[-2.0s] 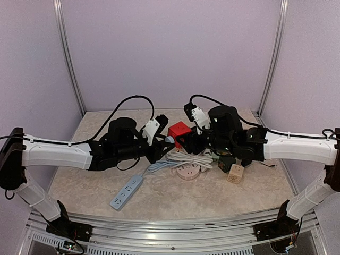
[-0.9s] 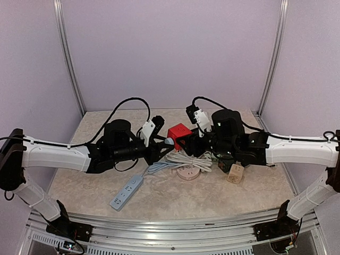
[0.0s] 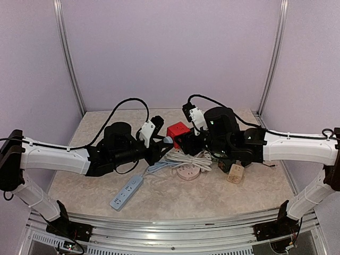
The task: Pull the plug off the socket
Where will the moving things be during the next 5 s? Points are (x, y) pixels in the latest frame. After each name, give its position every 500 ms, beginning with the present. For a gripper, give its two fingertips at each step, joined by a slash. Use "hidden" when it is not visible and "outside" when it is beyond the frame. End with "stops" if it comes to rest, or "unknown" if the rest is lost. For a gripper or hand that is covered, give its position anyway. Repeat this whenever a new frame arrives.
red cube socket: (178, 134) (178, 135) (177, 135) (178, 134) (190, 129) (190, 129) (185, 126) (182, 124) (181, 122) (178, 121) (175, 122)
light blue plug: (167, 141) (166, 142) (166, 142) (167, 142) (165, 142) (155, 138) (147, 144) (135, 153) (136, 160) (137, 162) (138, 162)
light blue power strip: (127, 192) (127, 192) (127, 192) (127, 192) (127, 192) (126, 193) (133, 196) stops
white plug: hidden hidden hidden hidden hidden hidden (186, 139) (185, 138) (179, 136) (174, 135) (169, 135)
robot's left gripper: (167, 140)/(172, 146) (166, 141)/(171, 147) (165, 142)/(170, 147) (166, 141)/(171, 146) (164, 141)/(169, 147) (153, 138)/(159, 141) (145, 144)/(151, 145) (138, 147)/(150, 150) (143, 130)/(153, 140) (163, 129)/(167, 139) (171, 130)/(172, 137)
robot's right gripper: (176, 137)/(189, 131) (175, 140)/(187, 133) (174, 140)/(185, 133) (175, 138)/(188, 131) (185, 133)/(199, 128) (187, 132)/(200, 127) (184, 130)/(195, 124) (183, 128)/(193, 122) (182, 127)/(191, 121) (184, 122)/(190, 115) (181, 128)/(185, 119)

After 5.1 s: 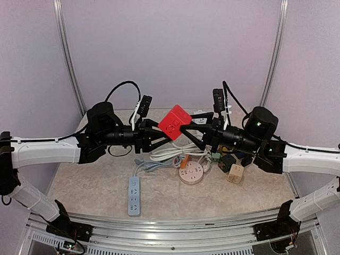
red cube socket: (175, 122) (172, 122) (167, 124) (165, 132) (166, 138) (168, 141) (171, 140) (173, 138) (175, 136) stops
white plug: (168, 135) (165, 135) (158, 133) (155, 140) (155, 146) (157, 147) (159, 147) (161, 145) (163, 143) stops
robot's left gripper: (172, 132)/(173, 137) (173, 135)/(173, 138) (160, 136)/(163, 138) (155, 143)/(158, 145) (155, 147)/(158, 151) (158, 149)/(160, 153) (158, 148)/(160, 152) (159, 149)/(161, 153) (163, 144)/(167, 148) (167, 142)/(170, 146) (169, 143)/(172, 147)
robot's right gripper: (181, 128)/(185, 119) (182, 125)/(187, 117) (189, 119)/(205, 112) (175, 124)/(194, 119) (166, 130)/(180, 132) (164, 135)/(176, 140) (163, 139)/(172, 145) (166, 139)/(172, 145) (172, 133)/(176, 140) (176, 130)/(180, 137) (177, 131)/(183, 137)

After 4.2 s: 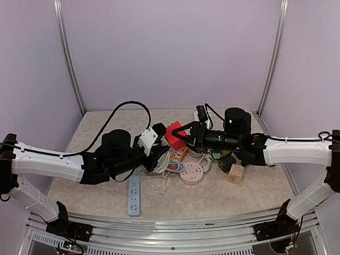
red cube socket: (176, 135) (177, 135) (177, 135) (177, 134) (177, 132) (178, 130) (179, 131) (180, 131) (180, 131) (185, 130) (197, 117)
robot's left gripper: (166, 143)/(169, 147) (168, 141)/(172, 145) (168, 143)/(171, 147) (167, 144)/(169, 148) (167, 141)/(170, 144) (167, 139)/(170, 142) (167, 139)/(170, 142) (166, 143)/(168, 146) (166, 143)/(168, 146) (166, 142)/(169, 145) (159, 141)/(161, 144)
robot's right gripper: (174, 131)/(178, 138) (177, 129)/(182, 136) (176, 130)/(182, 136) (175, 132)/(182, 136) (175, 128)/(181, 133) (176, 126)/(181, 132) (177, 126)/(182, 132) (178, 128)/(185, 132) (179, 128)/(186, 132) (182, 128)/(187, 132) (202, 103)/(205, 110)

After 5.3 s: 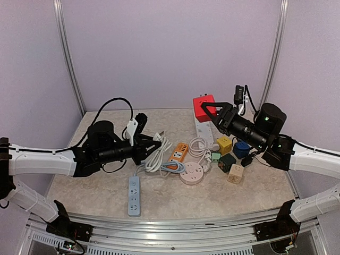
red cube socket: (205, 108) (204, 121) (204, 127) (193, 149) (176, 180) (172, 189) (173, 191) (175, 193) stops
white plug: (158, 138) (150, 134) (143, 148) (135, 160) (126, 168) stops
robot's left gripper: (157, 140)/(160, 143) (148, 137)/(151, 138) (145, 140)/(154, 142) (134, 139)/(150, 142) (110, 120)/(127, 121) (101, 124)/(118, 123) (101, 125)/(118, 124) (101, 125)/(118, 123) (93, 123)/(110, 121) (61, 125)/(77, 120) (56, 133)/(72, 129)
robot's right gripper: (203, 105)/(206, 111) (201, 118)/(207, 123) (200, 124)/(207, 127) (193, 142)/(202, 140) (170, 187)/(179, 177) (167, 197)/(175, 186) (169, 197)/(178, 185) (166, 199)/(179, 182) (169, 157)/(187, 145) (227, 128)/(244, 127) (254, 129)/(271, 130)

